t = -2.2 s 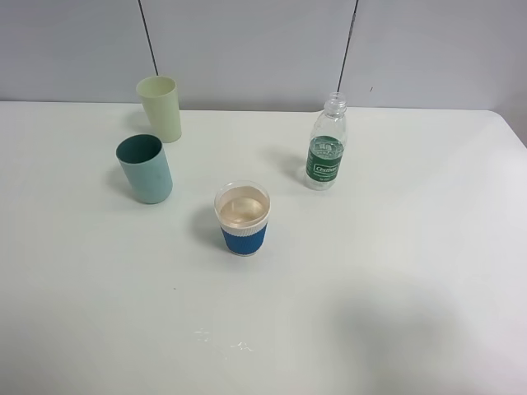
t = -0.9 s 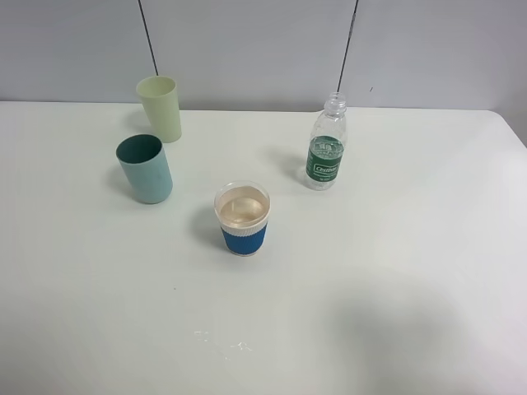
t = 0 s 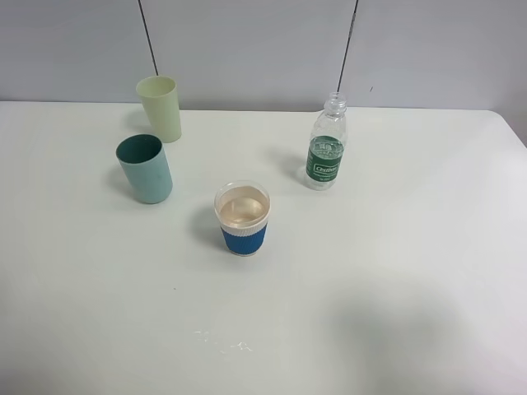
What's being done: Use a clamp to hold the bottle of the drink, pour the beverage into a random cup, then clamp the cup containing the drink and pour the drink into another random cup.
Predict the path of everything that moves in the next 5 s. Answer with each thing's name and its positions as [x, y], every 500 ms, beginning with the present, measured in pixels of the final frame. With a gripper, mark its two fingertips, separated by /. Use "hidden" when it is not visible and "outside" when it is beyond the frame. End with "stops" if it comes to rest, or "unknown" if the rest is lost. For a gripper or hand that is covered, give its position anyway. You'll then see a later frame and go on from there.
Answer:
black robot gripper: outside [40, 319]/[38, 314] [88, 286]/[86, 281] [132, 264]/[130, 261] [153, 269]/[150, 266] [174, 272]/[171, 268] [214, 261]/[187, 231] [238, 261]/[198, 214] [253, 255]/[213, 206] [269, 243]/[228, 193] [263, 237]/[231, 202]

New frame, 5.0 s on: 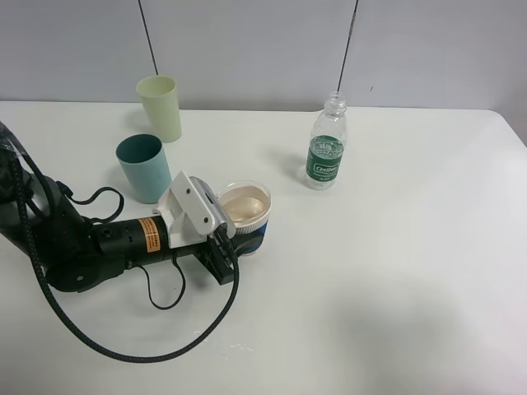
clear cup with blue sleeve: [244, 218] [220, 212] [169, 208] [122, 202] [94, 189] [74, 157] [63, 115] [76, 107] [87, 109] [98, 113] [100, 113]
black robot gripper: [263, 237]/[231, 202] [242, 227]/[206, 198] [194, 219]/[152, 197] [149, 209]/[103, 195] [124, 195]/[76, 185] [105, 166]/[58, 155] [93, 127]/[47, 112] [98, 125]/[57, 99] [104, 131]/[68, 97] [111, 138]/[77, 97] [111, 138]/[79, 95]

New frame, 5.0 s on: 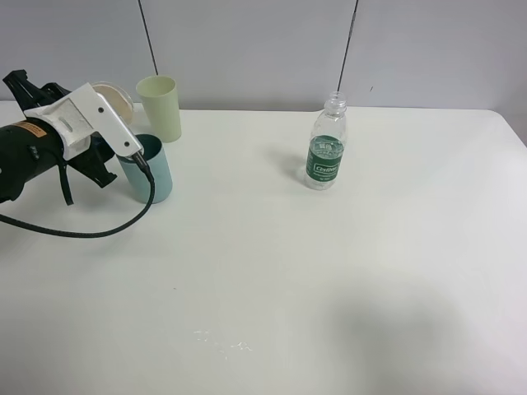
clear cup with blue sleeve: [100, 113] [96, 111] [91, 109] [90, 107] [90, 105] [90, 103] [90, 103] [90, 102] [87, 98] [91, 98] [95, 97]
black robot gripper: [111, 138]/[79, 95] [108, 137]/[76, 93] [102, 135]/[72, 91] [100, 133]/[71, 87] [98, 130]/[73, 83] [96, 128]/[74, 80] [94, 128]/[76, 79] [93, 128]/[77, 78] [88, 123]/[75, 71] [89, 122]/[80, 70] [90, 120]/[86, 67]

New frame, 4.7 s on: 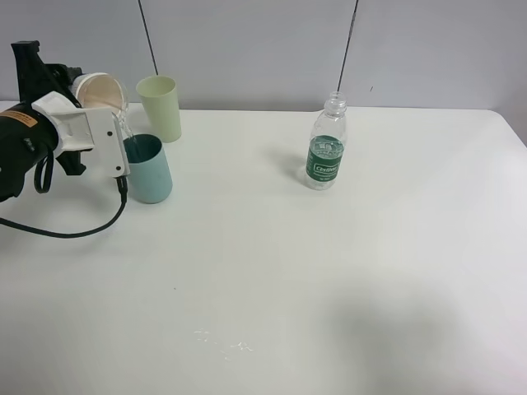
clear cup with blue sleeve: [93, 98] [97, 97] [97, 93] [97, 91] [98, 90] [95, 81] [106, 85] [137, 112] [168, 140] [190, 172] [201, 213]
black robot gripper: [89, 122]/[82, 69] [91, 119]/[89, 66] [90, 114]/[90, 61] [90, 111]/[90, 58] [94, 111]/[88, 59] [105, 111]/[78, 65] [128, 120]/[86, 81] [161, 143]/[117, 102] [194, 166]/[149, 122] [215, 196]/[173, 151] [221, 236]/[188, 191]

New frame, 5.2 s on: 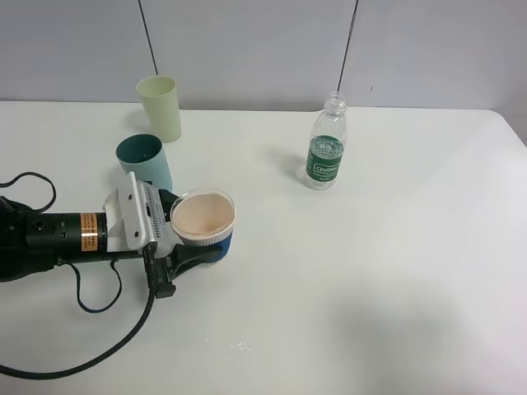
clear cup with blue sleeve: [204, 225] [205, 233] stops
black robot gripper: [223, 249]/[193, 203] [223, 257]/[193, 210] [225, 261]/[195, 214] [225, 264]/[195, 213] [221, 262]/[194, 206] [202, 226]/[169, 174] [155, 155]/[98, 118] [89, 85]/[22, 67] [38, 74]/[0, 58] outside outside

